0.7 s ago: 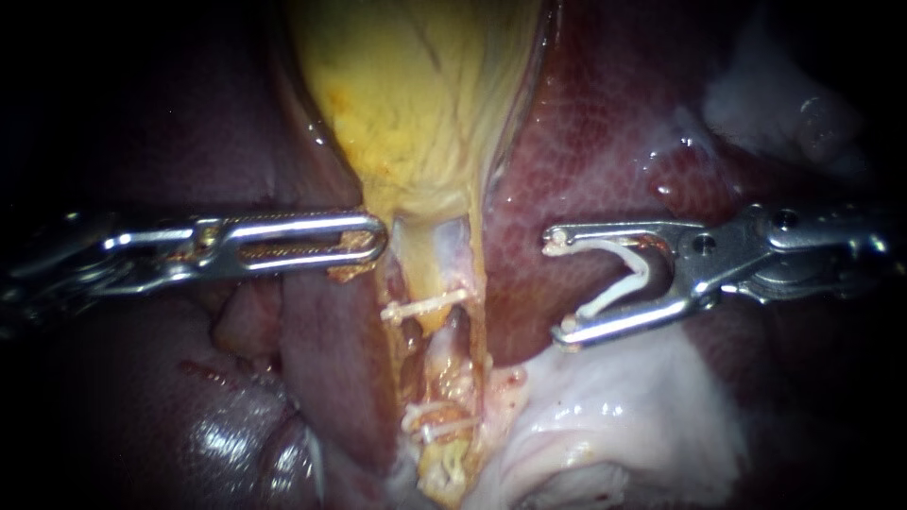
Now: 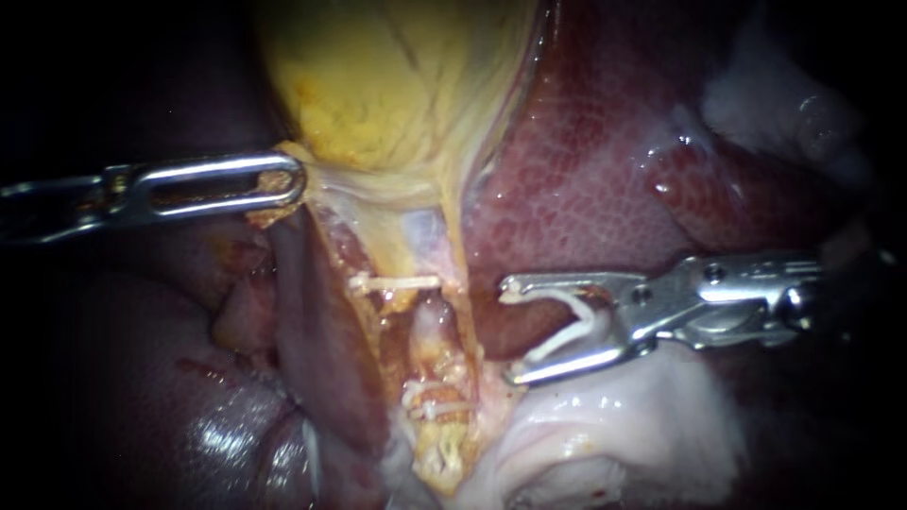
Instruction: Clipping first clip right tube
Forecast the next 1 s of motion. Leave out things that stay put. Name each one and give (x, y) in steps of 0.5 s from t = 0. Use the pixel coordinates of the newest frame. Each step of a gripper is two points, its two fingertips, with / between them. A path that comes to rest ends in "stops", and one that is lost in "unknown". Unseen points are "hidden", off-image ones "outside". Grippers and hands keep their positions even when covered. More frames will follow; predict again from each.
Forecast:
white surgical clip: (556, 324) (497, 337) (472, 392)
yellow gallbladder: (398, 103) (383, 98) (380, 98)
left gripper: (305, 178)/(300, 188) (278, 178)/(274, 190) (278, 177)/(274, 188)
right gripper: (502, 283)/(507, 378) (456, 300)/(458, 381) (431, 363)/(432, 441)

